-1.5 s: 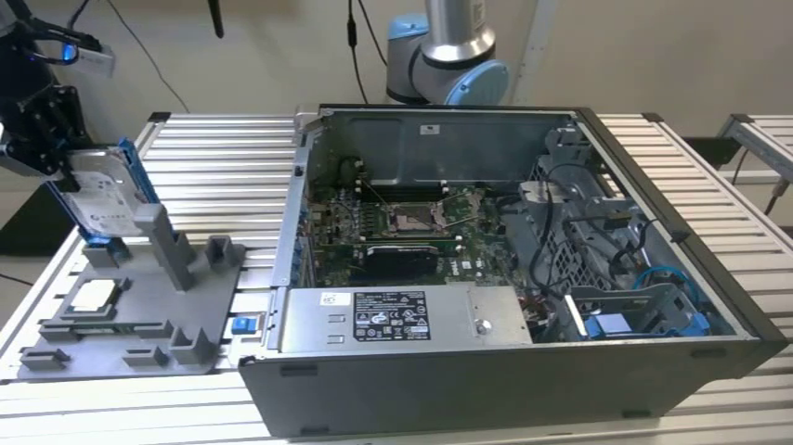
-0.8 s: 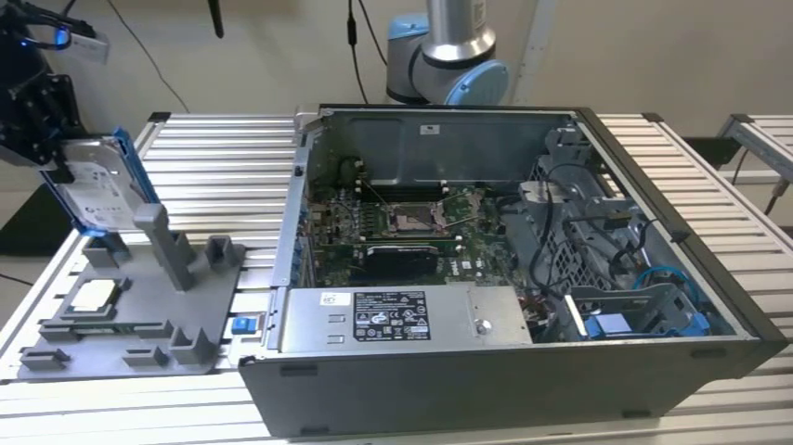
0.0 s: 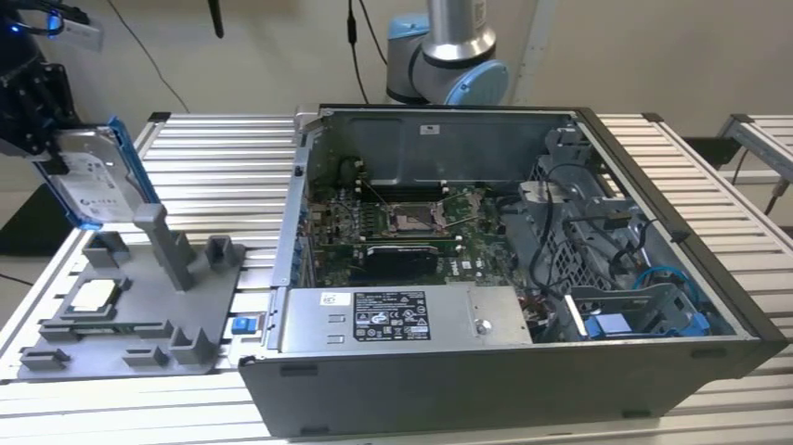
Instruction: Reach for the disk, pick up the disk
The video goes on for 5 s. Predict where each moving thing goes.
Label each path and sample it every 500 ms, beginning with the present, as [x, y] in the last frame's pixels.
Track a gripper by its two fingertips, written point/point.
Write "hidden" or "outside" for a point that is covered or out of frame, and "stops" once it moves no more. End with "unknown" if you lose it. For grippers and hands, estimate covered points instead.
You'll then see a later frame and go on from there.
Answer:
hard disk in blue caddy: [95, 177] [92, 171] [89, 166] [85, 159] [82, 152] [79, 145] [75, 137] [70, 129] [66, 122] [60, 111] [52, 96]
gripper: [67, 168]/[67, 168] [63, 163]/[63, 163] [59, 156]/[59, 156] [54, 148]/[54, 148] [49, 142]/[49, 142] [45, 134]/[45, 134] [40, 127]/[40, 127] [35, 119]/[35, 119] [29, 110]/[29, 110] [21, 98]/[21, 98] [11, 83]/[11, 83]

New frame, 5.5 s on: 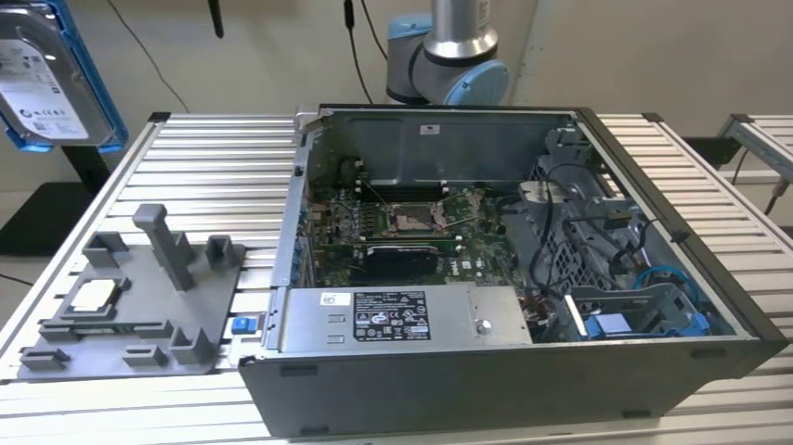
hard disk in blue caddy: [43, 80] [33, 60] [23, 41] [16, 27] [9, 12] [9, 12] [10, 12] [12, 12] [25, 12] [40, 12] [63, 12]

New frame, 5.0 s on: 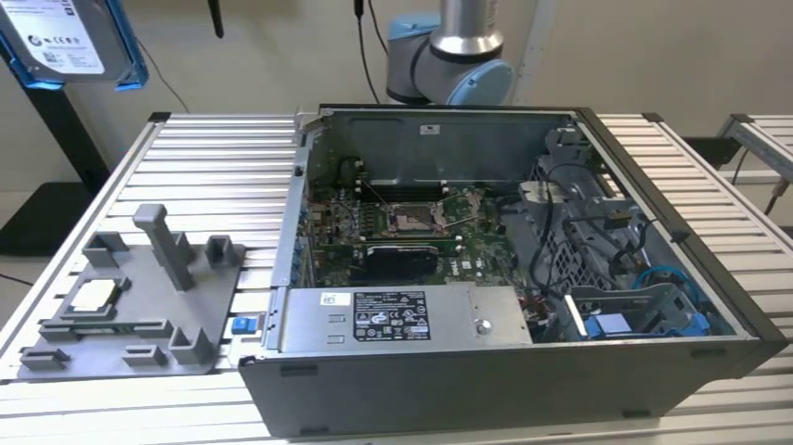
hard disk in blue caddy: [63, 12] [86, 12] [110, 12] [131, 12] [159, 12] [183, 12] [208, 12] [232, 12] [256, 12] [280, 12] [304, 12]

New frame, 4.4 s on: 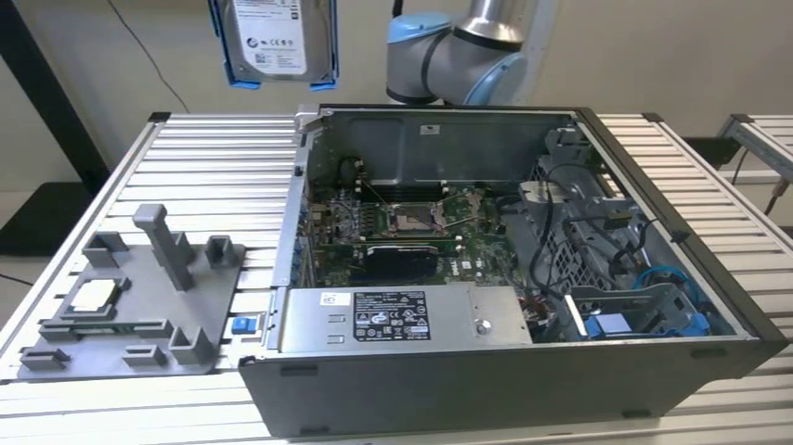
hard disk in blue caddy: [275, 12] [299, 12] [323, 12] [347, 12] [371, 13] [394, 13] [421, 14] [446, 15] [468, 17] [486, 18] [500, 19]

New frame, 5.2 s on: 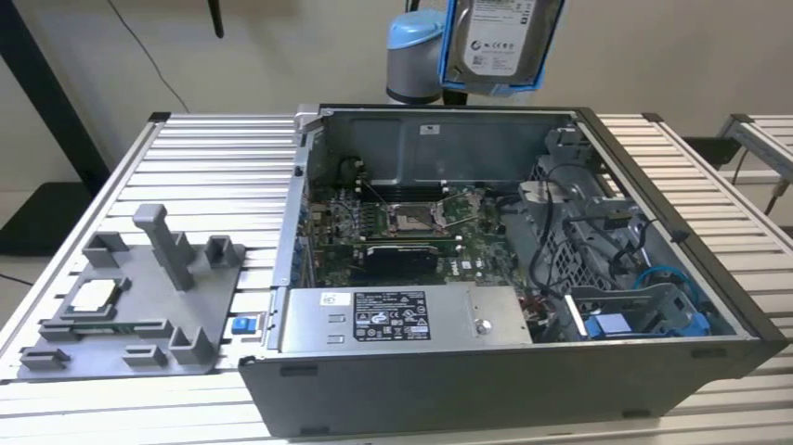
hard disk in blue caddy: [506, 20] [520, 20] [534, 21] [548, 22] [561, 23] [571, 25] [581, 27] [582, 27] [583, 27] [584, 28] [588, 32]
gripper: outside outside outside outside [542, 1]/[542, 1] [555, 5]/[555, 5] [562, 6]/[562, 6] stops

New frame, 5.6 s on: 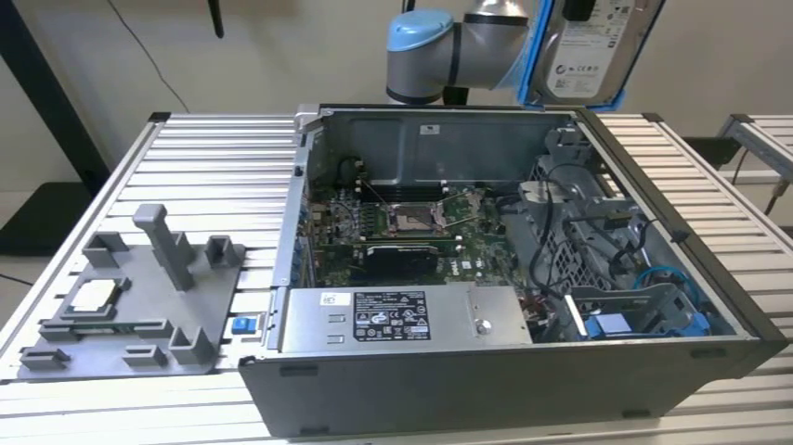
hard disk in blue caddy: [595, 38] [601, 43] [606, 49] [612, 56] [616, 60] [621, 64] [625, 69] [628, 71] [630, 74] [633, 77] [641, 84]
gripper: [572, 16]/[572, 16] [577, 20]/[577, 20] [582, 26]/[582, 26] [587, 32]/[587, 32] [590, 37]/[590, 37] [595, 43]/[595, 43] [596, 44]/[596, 44] [596, 44]/[596, 44] [598, 47]/[598, 47] [603, 53]/[603, 53] [610, 60]/[610, 60]

